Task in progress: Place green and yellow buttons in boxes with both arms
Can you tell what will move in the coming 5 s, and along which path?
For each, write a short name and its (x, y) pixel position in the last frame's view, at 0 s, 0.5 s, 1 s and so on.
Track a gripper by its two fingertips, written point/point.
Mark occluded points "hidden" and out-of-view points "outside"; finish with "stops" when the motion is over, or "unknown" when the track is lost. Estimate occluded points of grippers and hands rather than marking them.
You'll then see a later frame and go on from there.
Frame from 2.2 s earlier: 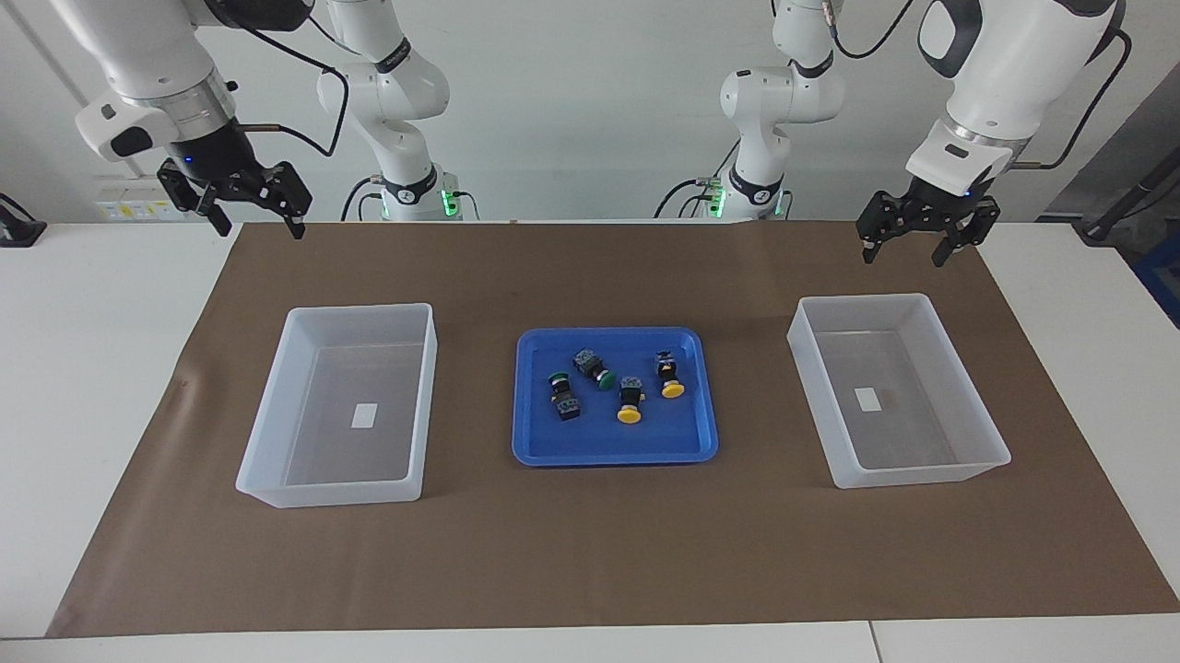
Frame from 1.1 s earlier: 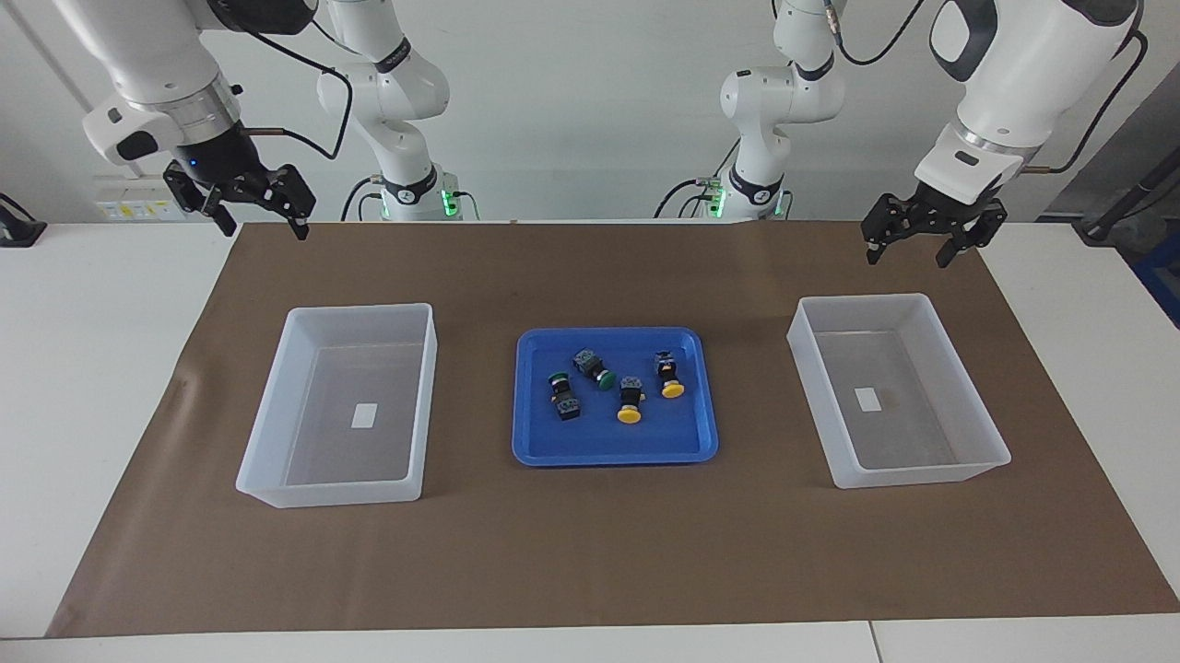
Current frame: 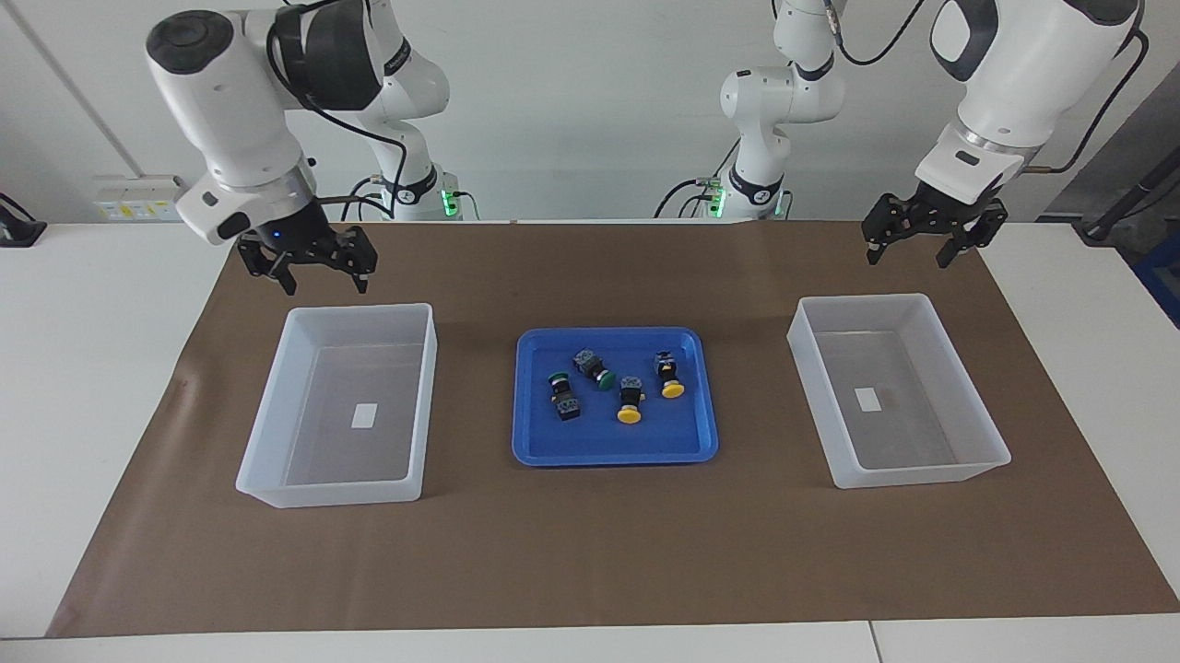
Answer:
green push button: (564, 396) (564, 396) (564, 396) (564, 396) (559, 395) (506, 385) (401, 396) (338, 430) (332, 441) stops
yellow push button: (669, 376) (669, 376) (669, 376) (669, 376) (669, 376) (669, 376) (669, 376) (668, 376) (689, 378) (780, 393) (883, 414)
robot's left gripper: (876, 259)/(942, 261) (876, 259)/(941, 261) (872, 260)/(937, 262) (835, 278)/(901, 283) (757, 315)/(815, 321) (695, 349)/(747, 354) (665, 365)/(715, 369) (646, 372)/(685, 372) (659, 376)/(676, 376) (771, 387)/(789, 385) (886, 410)/(906, 409)
robot's right gripper: (293, 289)/(358, 288) (432, 362)/(492, 355) (528, 395)/(582, 384) (534, 411)/(582, 399) (549, 411)/(570, 406) (500, 384)/(524, 381) (371, 406)/(397, 403) (326, 445)/(351, 443) (314, 450)/(339, 447) (303, 444)/(362, 435) (356, 392)/(418, 378)

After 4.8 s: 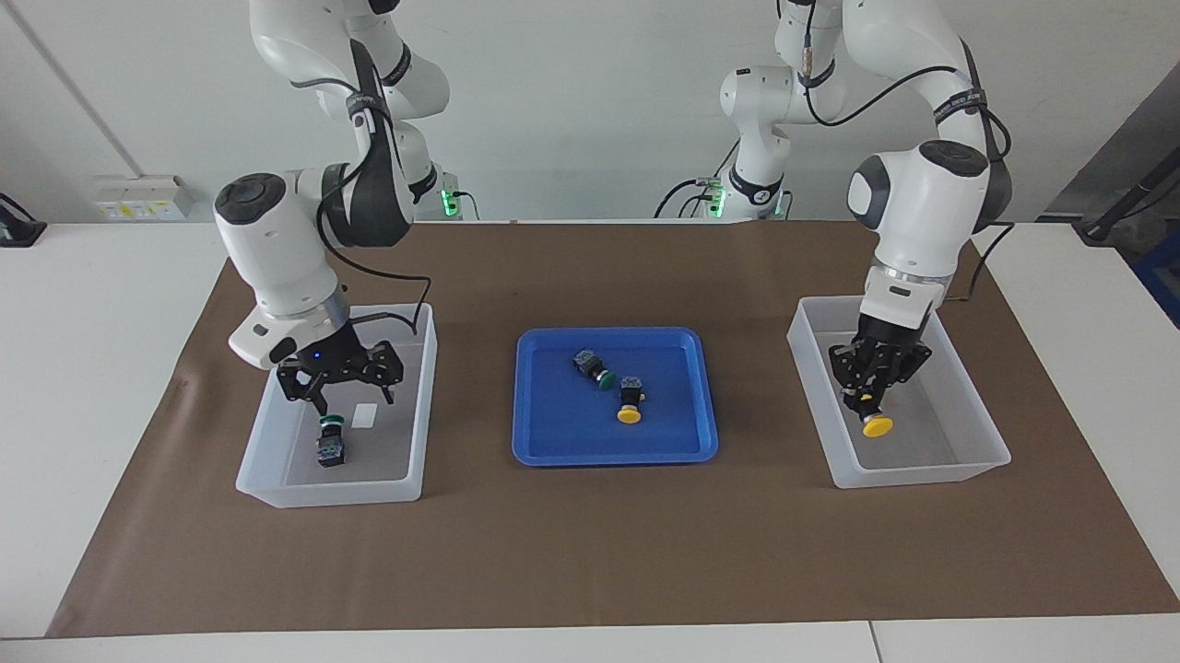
green push button: (596, 370) (596, 370) (596, 370) (596, 370) (596, 370) (596, 370) (533, 379) (444, 396) (372, 405) stops
yellow push button: (872, 413) (905, 418) (903, 435) (889, 448) (880, 451) stops
yellow push button: (631, 400) (631, 400) (631, 400) (631, 400) (631, 400) (631, 400) (631, 400) (631, 400) (634, 402) (641, 401) (695, 395)
robot's left gripper: (860, 407)/(880, 405) (906, 415)/(925, 413) (886, 429)/(904, 428) (874, 453)/(891, 451) (876, 451)/(905, 448) (864, 412)/(919, 410) (730, 408)/(786, 413) (629, 400)/(680, 409) (624, 401)/(649, 406) (633, 402)/(652, 405) (703, 390)/(723, 391)
robot's right gripper: (327, 407)/(389, 397) (451, 378)/(508, 356) (550, 374)/(598, 352) (565, 376)/(609, 354) (567, 384)/(609, 363) (573, 383)/(598, 370) (554, 376)/(577, 367) (430, 402)/(457, 396) (360, 407)/(388, 401) (353, 400)/(379, 395) (345, 402)/(387, 395)

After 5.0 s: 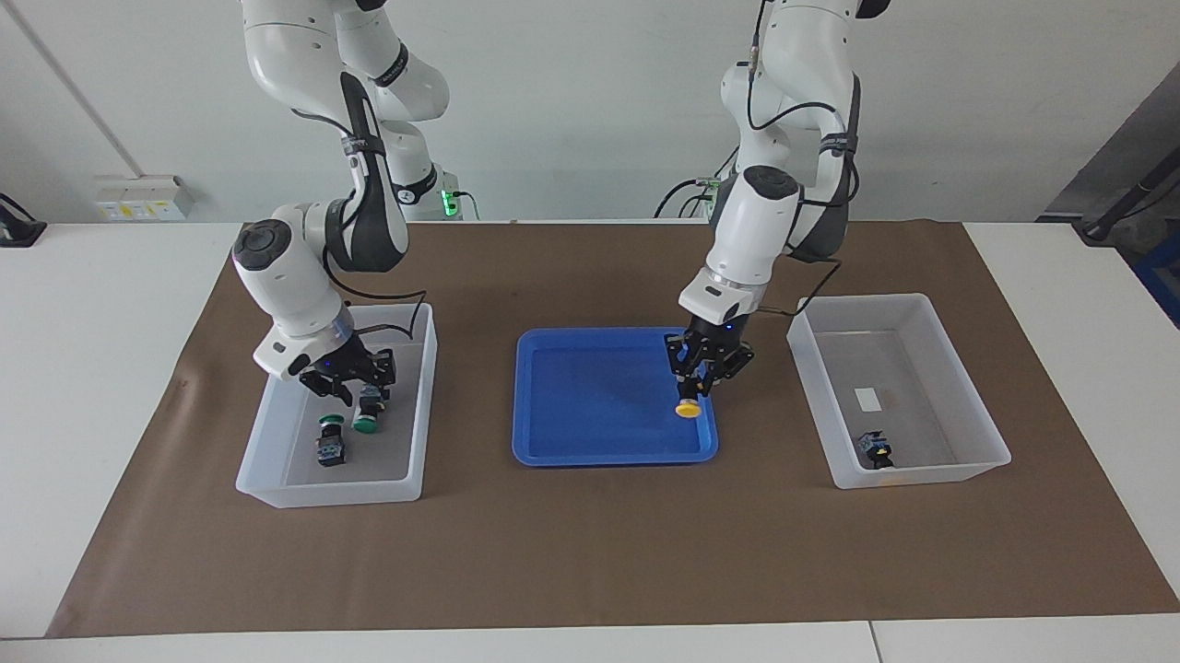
yellow push button: (688, 394) (832, 404) (917, 404) (938, 409) (916, 438) (900, 451) stops
robot's left gripper: (699, 390)/(718, 391) (827, 401)/(846, 398) (923, 402)/(943, 400) (939, 403)/(959, 402) (926, 436)/(945, 433) (927, 452)/(929, 451) (915, 449)/(956, 440) (864, 360)/(919, 360) (840, 283)/(899, 287) (865, 258)/(930, 262) (853, 251)/(916, 256)
robot's right gripper: (346, 402)/(386, 395) (313, 403)/(372, 395) (269, 347)/(335, 347) (218, 274)/(287, 278) (210, 245)/(279, 249) (206, 244)/(274, 248) (206, 243)/(274, 247) (210, 243)/(279, 247) (222, 244)/(290, 247) stops

